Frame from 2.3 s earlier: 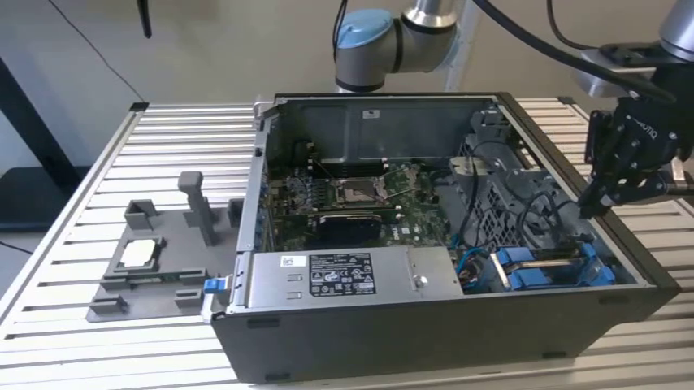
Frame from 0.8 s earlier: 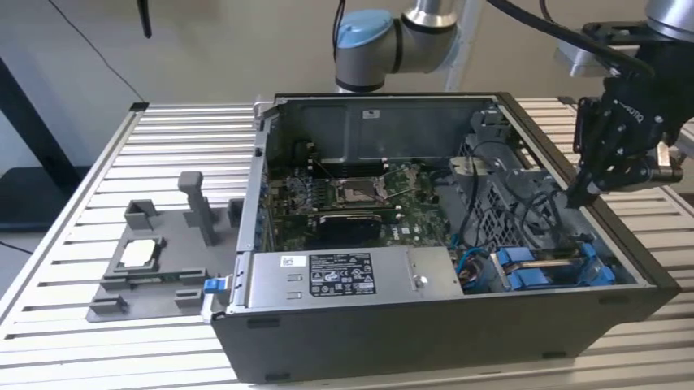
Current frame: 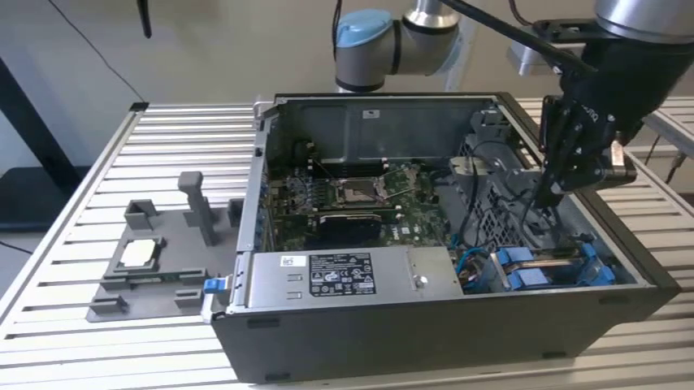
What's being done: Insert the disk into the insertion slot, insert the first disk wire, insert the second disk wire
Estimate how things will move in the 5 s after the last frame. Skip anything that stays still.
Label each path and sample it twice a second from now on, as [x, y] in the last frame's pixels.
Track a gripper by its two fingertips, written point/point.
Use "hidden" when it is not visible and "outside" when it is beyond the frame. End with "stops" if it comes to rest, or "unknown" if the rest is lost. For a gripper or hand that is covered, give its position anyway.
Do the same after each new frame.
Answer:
gripper: [550, 194]/[552, 198] [545, 195]/[547, 200] [544, 200]/[547, 204] [549, 220]/[551, 224] [552, 222]/[555, 226] [554, 223]/[557, 228] [556, 225]/[558, 230] [556, 227]/[559, 231] [557, 229]/[560, 233] stops

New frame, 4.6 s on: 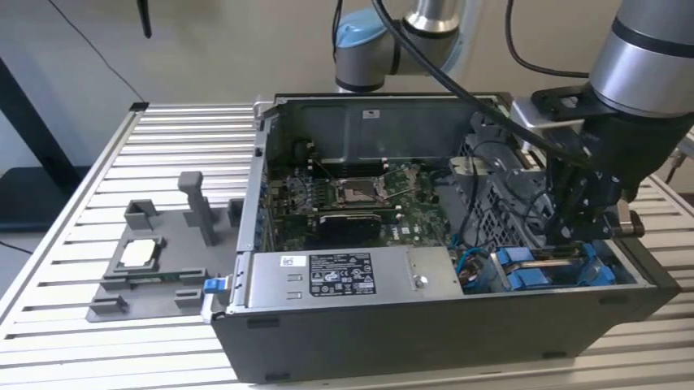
gripper: [556, 231]/[559, 236] [556, 233]/[558, 238] [556, 234]/[558, 238] [555, 235]/[558, 240] [555, 236]/[557, 240] [554, 236]/[557, 241] [553, 237]/[556, 241] [551, 239]/[554, 244] [550, 232]/[558, 247] [556, 223]/[565, 238] [563, 213]/[572, 228]

